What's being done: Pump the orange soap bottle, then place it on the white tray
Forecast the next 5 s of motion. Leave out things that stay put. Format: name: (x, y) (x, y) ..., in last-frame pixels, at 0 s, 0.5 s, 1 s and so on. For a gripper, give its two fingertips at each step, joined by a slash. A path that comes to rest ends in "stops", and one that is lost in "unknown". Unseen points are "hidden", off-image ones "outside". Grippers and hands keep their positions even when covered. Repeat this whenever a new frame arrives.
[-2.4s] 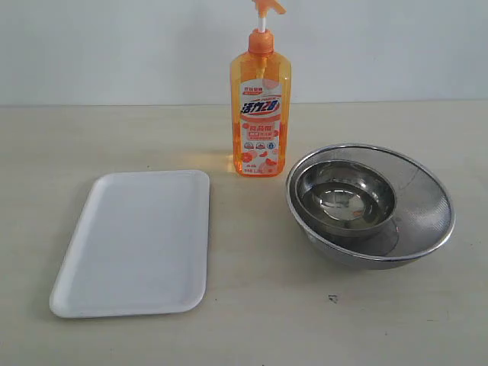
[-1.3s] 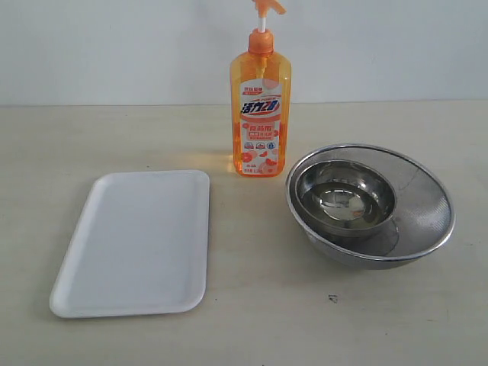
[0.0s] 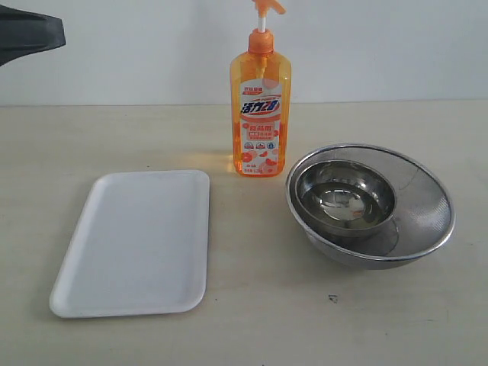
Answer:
robot's left gripper: (54, 23)/(56, 23) (79, 6)/(81, 6) (126, 16)/(129, 17) (188, 35)/(192, 37) (190, 26)/(220, 38) (222, 19)/(255, 34) (230, 25)/(261, 42) (233, 21)/(264, 39) (237, 28)/(266, 45) (238, 27)/(268, 43) (251, 19)/(285, 35)

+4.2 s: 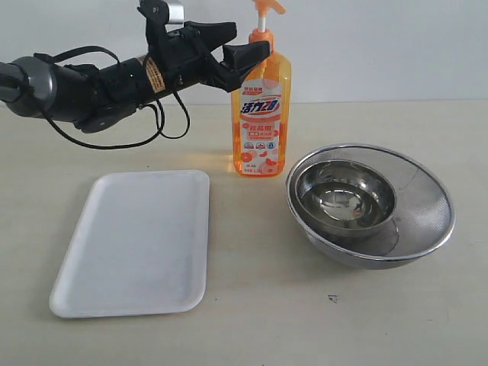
orange soap pump bottle: (261, 104) (261, 103) (260, 103) (260, 102) (255, 103) (250, 104) (244, 108) (237, 123) (229, 138) (235, 153) (238, 160)
robot's left gripper: (236, 27)/(266, 43) (250, 21)/(282, 39) (251, 29)/(284, 45) (260, 32)/(277, 40) (259, 32)/(276, 40) (255, 28)/(273, 37) (240, 30)/(259, 38) (243, 10)/(270, 13) (212, 46)/(240, 48) (221, 61)/(247, 64) (226, 76)/(252, 80)

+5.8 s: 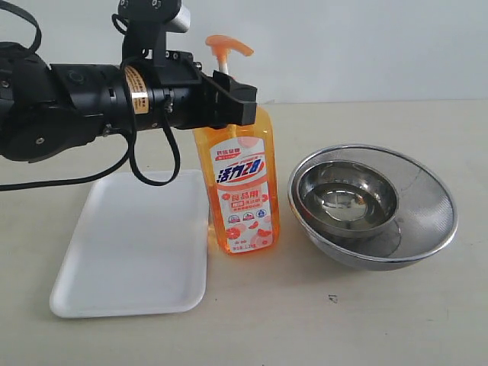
robot's left gripper: (226, 83)/(252, 88) (230, 83)/(255, 91) (228, 73)/(270, 85) (216, 72)/(259, 87) (197, 98)/(239, 121) (188, 136)/(219, 182) (195, 131)/(204, 162) (158, 116)/(165, 138) (155, 107)/(165, 125) (169, 109)/(176, 130) (177, 87)/(188, 116)

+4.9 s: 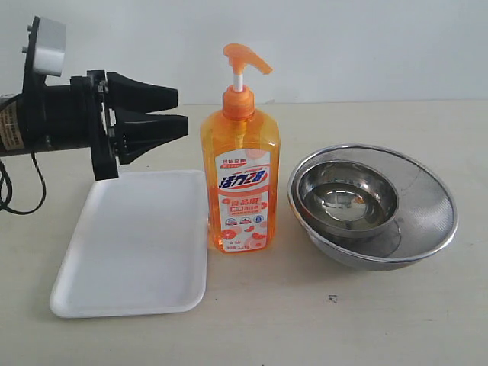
orange soap pump bottle: (241, 169) (241, 169) (241, 169) (241, 169) (241, 169) (241, 169) (241, 171) (237, 158) (230, 136) (242, 111) (250, 111)
robot's left gripper: (176, 93)/(187, 120) (203, 73)/(213, 106) (210, 72)/(223, 107) (218, 71)/(231, 108) (229, 68)/(244, 106) (248, 77)/(262, 113) (261, 91)/(267, 111) (257, 83)/(265, 100) (246, 41)/(257, 56) (246, 8)/(268, 18) (249, 11)/(279, 15)

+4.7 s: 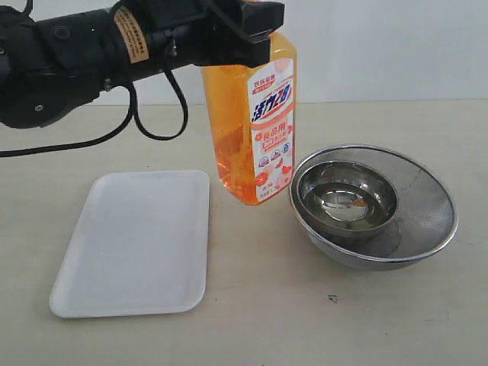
orange soap pump bottle: (251, 101) (249, 117) (216, 127) (224, 147) (233, 158) (240, 171) (246, 173) stops
robot's left gripper: outside/(278, 5) (241, 18)/(274, 21) (192, 35)/(227, 35) (202, 63)/(235, 61) (208, 76)/(240, 74) (216, 87)/(248, 85) (209, 81)/(265, 79) (206, 98)/(270, 102) (204, 85)/(271, 93) (180, 123)/(247, 136) (158, 146)/(223, 165)

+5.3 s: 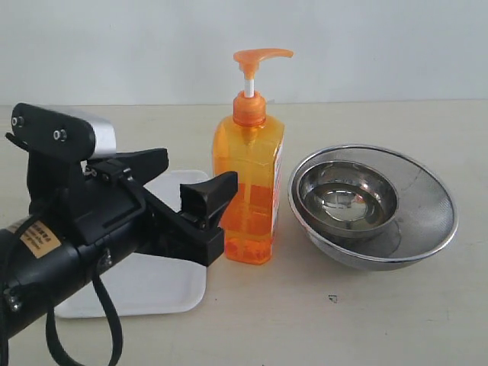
robot's left gripper: (168, 154)/(232, 175) (201, 181)/(261, 211) (192, 170)/(271, 205) (193, 167)/(270, 204) (201, 165)/(278, 204) (214, 167)/(290, 213) (204, 168)/(281, 209) (210, 164)/(284, 199) (208, 145)/(283, 175) (217, 149)/(291, 179) (213, 143)/(287, 169)

